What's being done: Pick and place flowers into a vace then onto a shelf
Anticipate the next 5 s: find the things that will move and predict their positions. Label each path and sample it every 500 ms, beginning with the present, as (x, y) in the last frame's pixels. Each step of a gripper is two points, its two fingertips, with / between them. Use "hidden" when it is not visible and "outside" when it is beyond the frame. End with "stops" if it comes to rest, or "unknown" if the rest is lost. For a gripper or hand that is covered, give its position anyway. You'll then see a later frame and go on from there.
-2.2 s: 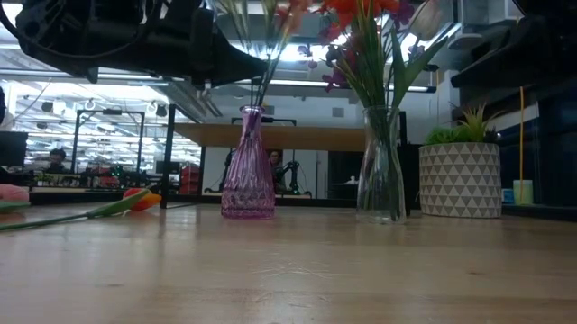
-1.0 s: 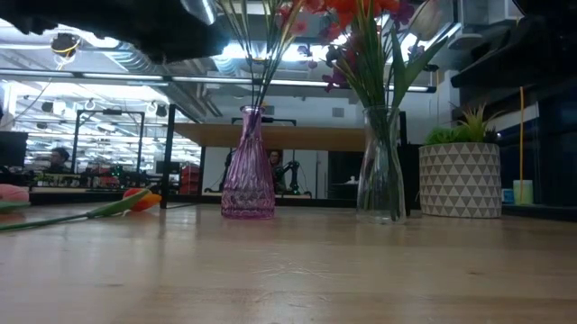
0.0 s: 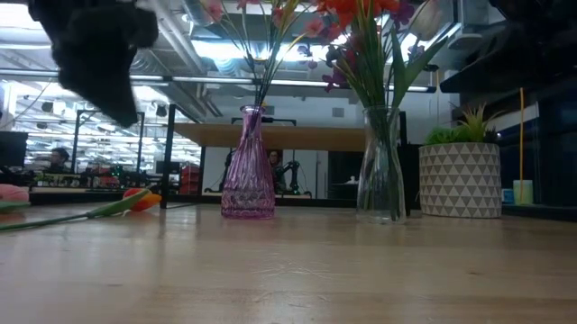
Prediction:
orange tulip: (90, 212) (90, 212) (90, 212) (90, 212) (90, 212) (90, 212) (96, 212) (105, 210) (115, 158) (118, 122) (112, 74)
robot's left gripper: (130, 127)/(137, 123) (94, 146)/(103, 145) (92, 165)/(109, 167) (90, 198)/(107, 204) (89, 210)/(106, 218) (86, 223)/(104, 228) (100, 222)/(108, 224) (106, 213)/(106, 213) (135, 152)/(136, 152) (137, 116)/(137, 116) (124, 80)/(124, 79)
robot's right gripper: (443, 87)/(443, 87) (444, 87)/(444, 87) (450, 94)/(450, 94) stops

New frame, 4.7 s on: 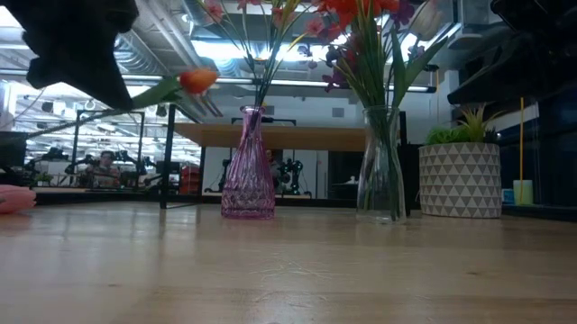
orange tulip: (117, 111) (108, 50) (129, 46) (172, 48) (217, 25) (244, 23) (255, 17) (261, 13) (264, 14) (266, 17) (270, 34)
robot's left gripper: (129, 110)/(129, 110) (126, 46)/(126, 46) (166, 25)/(166, 24) outside outside outside outside outside outside outside (285, 8)/(285, 8)

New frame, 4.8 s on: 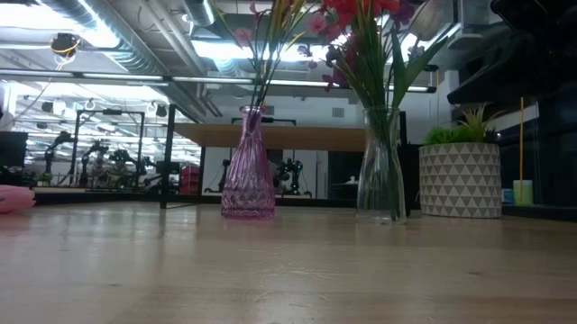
orange tulip: (269, 27) (273, 46) (263, 63) (250, 73) (247, 76) stops
sprig of small red flowers: (269, 68) (269, 68) (267, 68) (260, 65) stops
robot's left gripper: outside (285, 18)/(285, 18) (264, 37)/(264, 37) (250, 53)/(251, 53) (249, 57)/(249, 57) (245, 60)/(252, 57) (233, 57)/(245, 52) (207, 32)/(220, 25) (218, 22)/(226, 5) (211, 65)/(218, 53) (109, 109)/(116, 101)

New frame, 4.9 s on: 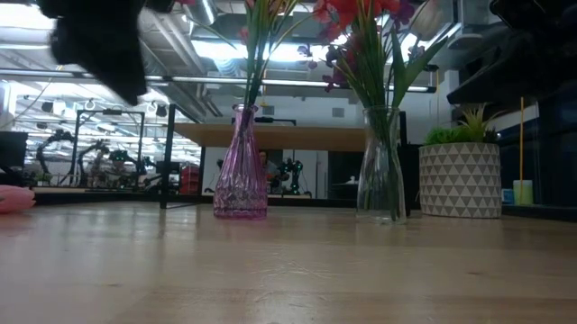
pink tulip: (13, 199) (13, 199) (13, 199) (13, 199) (13, 199) (13, 199) (13, 199) (17, 200) (25, 192) (41, 171) (90, 110)
robot's left gripper: (139, 103)/(145, 93) (8, 117)/(18, 113) outside outside outside outside outside outside outside outside (36, 125)/(36, 125)

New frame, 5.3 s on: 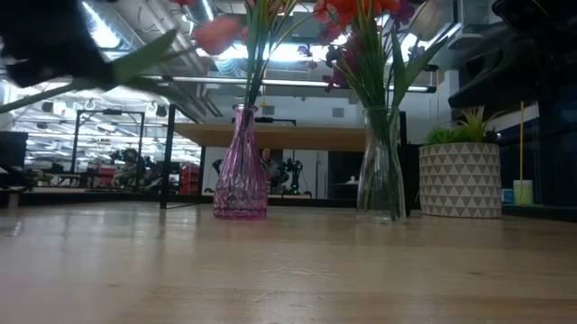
pink tulip: (119, 74) (141, 49) (163, 24) (183, 16) (197, 18) (208, 18) (213, 22) (217, 28) (222, 36) (225, 44) (226, 52)
robot's left gripper: (109, 86)/(109, 86) outside outside outside outside outside outside outside outside outside (229, 37)/(228, 36)
robot's right gripper: (453, 103)/(452, 103) (451, 98)/(451, 98) (449, 90)/(448, 91) (449, 91)/(448, 91) (449, 90)/(448, 91) (449, 90)/(448, 90) (444, 89)/(444, 90) stops

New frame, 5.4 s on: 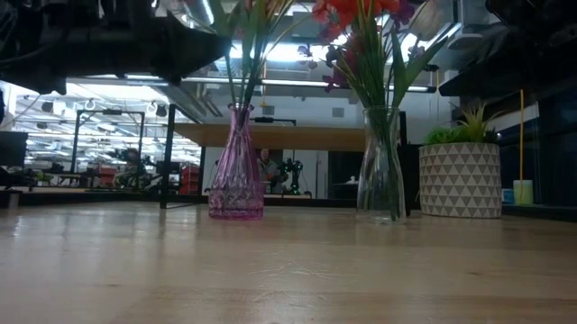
robot's left gripper: (230, 47)/(230, 44) (231, 59)/(231, 48) (227, 57)/(226, 45) (208, 65)/(203, 55) (172, 48)/(165, 41) (152, 62)/(152, 62) (149, 74)/(149, 73) (151, 73)/(151, 73) stops
robot's right gripper: (442, 90)/(442, 90) (442, 90)/(442, 90) (442, 90)/(442, 90) (442, 89)/(442, 90) (440, 58)/(440, 59) (442, 63)/(441, 64) (448, 66)/(432, 85) (436, 102)/(428, 117) (431, 112)/(426, 124) (409, 127)/(406, 137) (370, 141)/(373, 147)

